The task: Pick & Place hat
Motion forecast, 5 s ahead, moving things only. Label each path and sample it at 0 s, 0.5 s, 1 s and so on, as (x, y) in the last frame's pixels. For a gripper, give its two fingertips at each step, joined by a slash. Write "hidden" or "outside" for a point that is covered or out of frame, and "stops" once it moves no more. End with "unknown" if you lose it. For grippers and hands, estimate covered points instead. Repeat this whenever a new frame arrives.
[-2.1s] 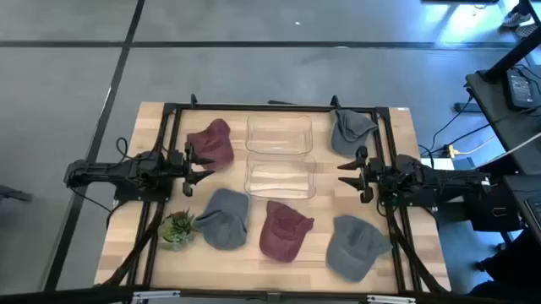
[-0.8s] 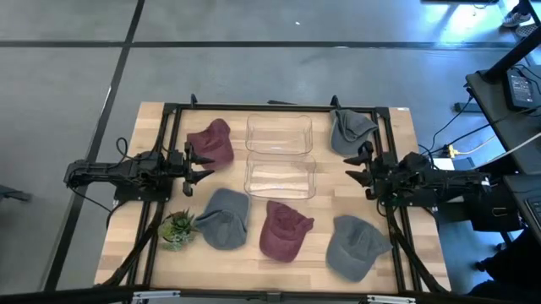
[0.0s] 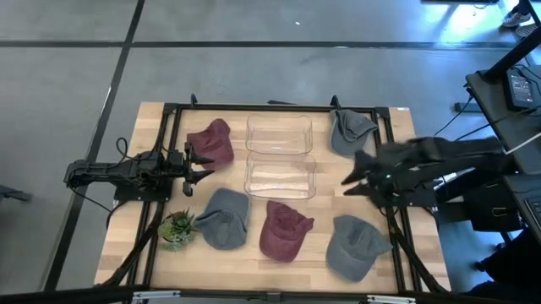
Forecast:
gray baseball cap: (356, 247) (356, 247) (356, 247) (356, 247) (358, 244) (359, 234) (350, 223) (341, 201) (321, 166) (291, 126) (270, 119)
robot's right gripper: (342, 196)/(341, 187) (357, 226)/(364, 220) (363, 233)/(370, 226) (365, 230)/(372, 223) (366, 229)/(369, 225) (369, 218)/(371, 217) (361, 203)/(362, 202) (349, 193)/(350, 191) (339, 152)/(339, 149) (304, 109)/(304, 106) (279, 105)/(278, 103)

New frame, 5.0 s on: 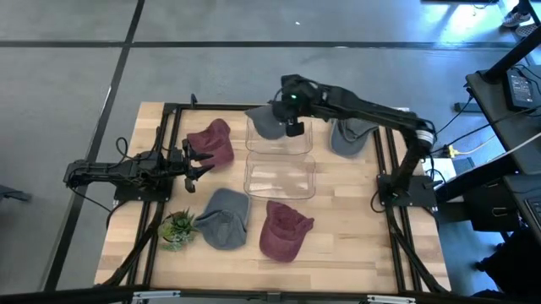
gray baseball cap: (270, 119) (269, 127) stops
gray baseball cap: (352, 133) (352, 133) (352, 133) (352, 133) (352, 133) (352, 133) (352, 133) (352, 133) (352, 133) (351, 137) (349, 146)
robot's right gripper: (279, 105)/(278, 103) (273, 112)/(273, 110) (272, 115)/(272, 112) (273, 113)/(273, 103) (295, 110)/(297, 100) (330, 94)/(336, 88) (333, 112)/(340, 106) (333, 119)/(339, 115) (332, 118)/(337, 115) (334, 119)/(334, 119) (345, 130)/(345, 130)

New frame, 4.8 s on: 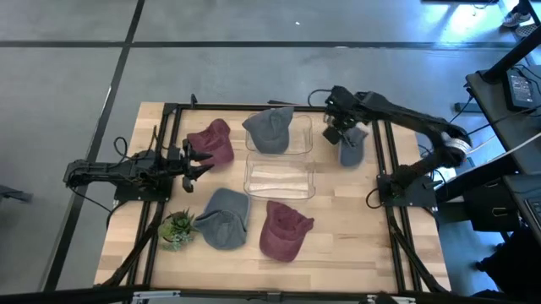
gray baseball cap: (350, 142) (347, 151) (331, 188) (319, 208) (312, 209) (307, 204) (304, 196) (298, 188) (279, 172) (276, 172) (276, 176)
robot's left gripper: (213, 157)/(214, 165) (225, 154)/(225, 164) (269, 166)/(268, 177) (280, 188)/(276, 198) (279, 195)/(274, 206) (279, 195)/(274, 206) (276, 200)/(276, 201) (279, 187)/(279, 187) (277, 173)/(277, 173) (274, 177)/(274, 177) (273, 181)/(273, 181)
robot's right gripper: (339, 124)/(339, 124) (347, 141)/(347, 140) (339, 183)/(339, 183) (324, 203)/(324, 203) (317, 199)/(317, 199) (313, 195)/(313, 195) (310, 185)/(310, 184) (313, 181)/(312, 175) (309, 165)/(308, 151) (282, 178)/(278, 166) (279, 177)/(278, 173)

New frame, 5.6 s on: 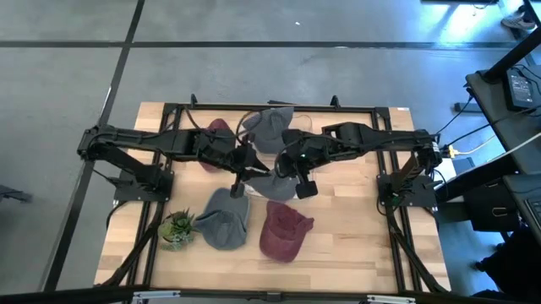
gray baseball cap: (276, 182) (277, 159) (278, 136) stops
robot's left gripper: (270, 171)/(269, 175) (251, 151)/(250, 159) (241, 145)/(241, 152) (241, 144)/(242, 151) (241, 144)/(242, 151) (240, 146)/(241, 153) (239, 149)/(239, 156) (237, 155)/(237, 162) (238, 158)/(238, 165) (242, 164)/(240, 177) (241, 201)/(233, 213)
robot's right gripper: (281, 170)/(281, 169) (280, 133)/(280, 132) (279, 116)/(279, 115) (281, 122)/(281, 122) (284, 118)/(284, 116) (284, 117)/(286, 108) (282, 114)/(285, 105) (303, 155)/(306, 145) (319, 173)/(323, 163) (320, 164)/(325, 155) (320, 162)/(325, 153)

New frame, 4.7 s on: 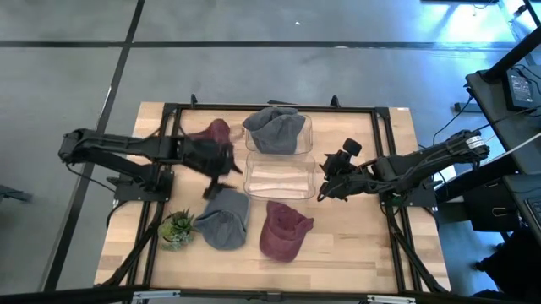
gray baseball cap: (223, 220) (223, 220) (223, 220) (223, 220) (223, 219) (248, 200) (267, 185) (269, 180) (270, 176) (272, 173) (276, 164)
robot's left gripper: (243, 176)/(238, 189) (235, 220)/(227, 231) (223, 242)/(214, 252) (217, 236)/(210, 245) (217, 235)/(217, 235) (240, 212)/(240, 212) (258, 177)/(258, 177) (267, 166)/(267, 166) (268, 165)/(268, 166) (267, 158)/(267, 159) (266, 160)/(265, 165)
robot's right gripper: (320, 164)/(325, 155) (318, 160)/(323, 152) (317, 162)/(323, 154) (316, 166)/(321, 157) (312, 171)/(317, 163) (290, 192)/(289, 180) (287, 174)/(285, 161) (276, 170)/(274, 159) (276, 172)/(275, 168) (277, 164)/(277, 164) (279, 157)/(279, 157)

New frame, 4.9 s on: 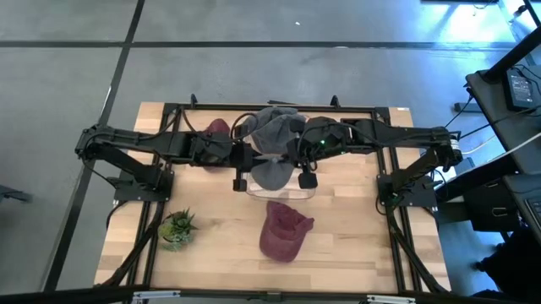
gray baseball cap: (273, 171) (284, 144) (284, 135) (284, 133) (290, 140) (291, 143) (285, 139) stops
robot's left gripper: (267, 158)/(267, 161) (252, 159)/(251, 166) (246, 153)/(246, 159) (246, 152)/(246, 158) (244, 144)/(245, 150) stops
robot's right gripper: (278, 161)/(278, 161) (292, 129)/(292, 129) (299, 118)/(299, 118) (298, 129)/(298, 129) (303, 126)/(303, 126) (301, 127)/(301, 126) stops

